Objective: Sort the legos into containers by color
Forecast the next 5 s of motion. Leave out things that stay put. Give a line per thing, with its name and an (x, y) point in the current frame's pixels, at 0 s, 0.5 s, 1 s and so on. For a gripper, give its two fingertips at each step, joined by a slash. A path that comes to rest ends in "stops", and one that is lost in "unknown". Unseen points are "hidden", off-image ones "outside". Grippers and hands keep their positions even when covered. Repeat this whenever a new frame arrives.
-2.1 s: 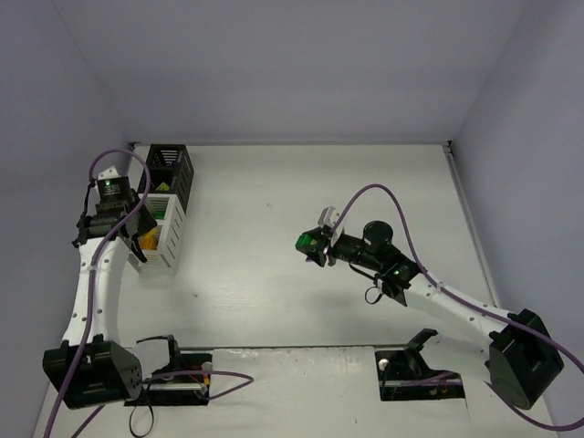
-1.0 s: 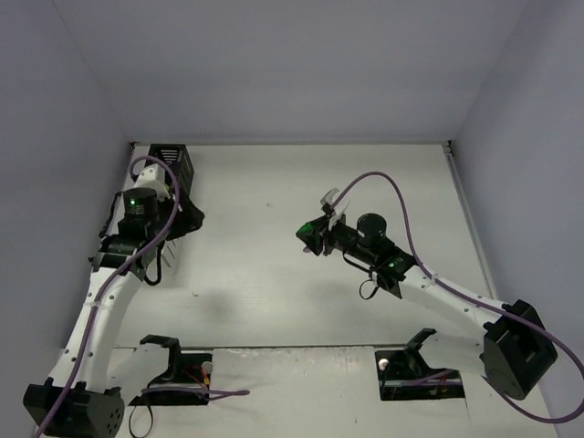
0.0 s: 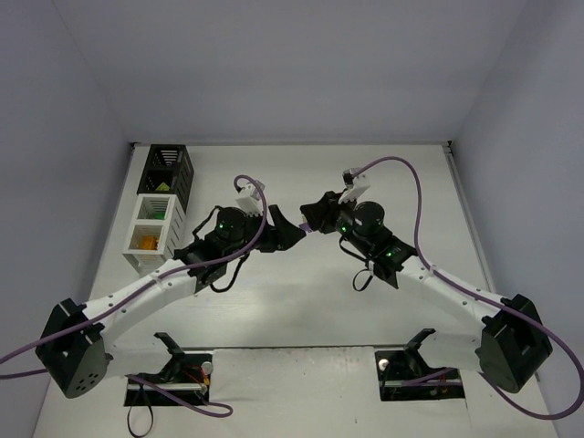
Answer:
purple lego brick: (306, 227) hidden hidden (311, 238) (304, 242) (282, 234) (266, 228) hidden hidden hidden (171, 160)
lime lego brick: (306, 219) (306, 220) (306, 219) (304, 227) (301, 230) (296, 207) (292, 191) stops
robot's left gripper: (289, 234)/(302, 233) (297, 230)/(310, 230) (302, 226)/(311, 225) (303, 234)/(308, 233) (294, 241)/(298, 241) (285, 243)/(290, 243) (229, 206)/(235, 204) (158, 153)/(164, 150) (164, 155)/(170, 153) (161, 159)/(175, 154) (169, 147)/(188, 141)
robot's right gripper: (305, 208)/(311, 207) (305, 210)/(312, 209) (306, 207)/(312, 208) (306, 217)/(312, 218) (307, 219)/(314, 220) (323, 218)/(329, 218) (323, 231)/(330, 230) (322, 238)/(329, 237) stops

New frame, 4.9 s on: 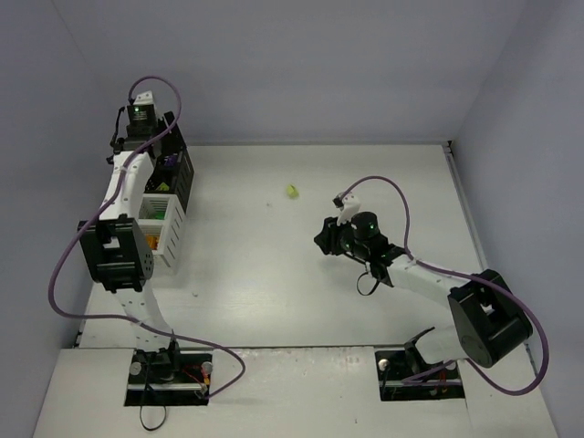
green lego brick: hidden (316, 241) (312, 235) (305, 241) (273, 227) (240, 212) hidden hidden (158, 214) stops
robot's left gripper: (162, 151)/(181, 145) (246, 178)/(263, 178) (294, 224)/(307, 226) (304, 239)/(317, 241) (309, 242)/(313, 243) (254, 214)/(259, 214) (159, 191)/(166, 189) (146, 204)/(160, 199) (178, 194)/(197, 190) (254, 187)/(272, 189) (278, 192)/(291, 197)
robot's right gripper: (319, 239)/(325, 237) (310, 243)/(316, 239) (306, 239)/(311, 233) (301, 243)/(306, 236) (302, 243)/(307, 236) (298, 248)/(319, 224) (300, 246)/(323, 225) (300, 246)/(324, 226) (309, 237)/(335, 223) (334, 229)/(360, 226) (332, 230)/(359, 228)

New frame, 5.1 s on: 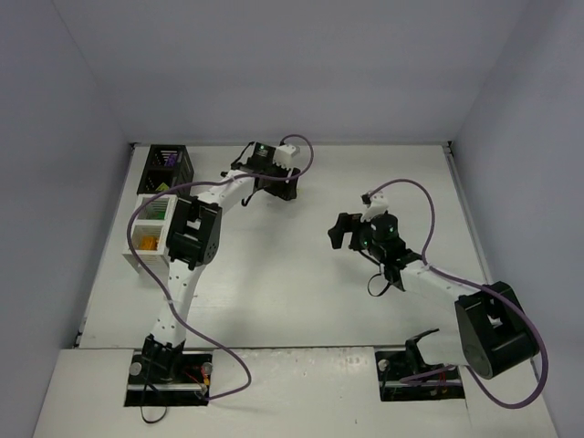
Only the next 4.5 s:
lime lego brick: (292, 191) (290, 194) hidden hidden hidden (163, 185) (164, 187) (164, 187) hidden (164, 187)
robot's left gripper: (281, 190)/(294, 196) (286, 186)/(298, 192) (284, 193)/(293, 197) (272, 198)/(277, 199) (185, 165)/(192, 164) (158, 185)/(165, 183) (154, 182)/(168, 178) (148, 173)/(170, 166) (195, 211)/(223, 214) (225, 247)/(251, 256)
robot's right gripper: (332, 232)/(358, 230) (331, 235)/(357, 232) (329, 234)/(354, 232) (327, 236)/(352, 233) (325, 238)/(349, 234) (324, 238)/(349, 234) (323, 238)/(348, 234) (325, 236)/(350, 232) (348, 205)/(378, 204) (365, 211)/(398, 209)

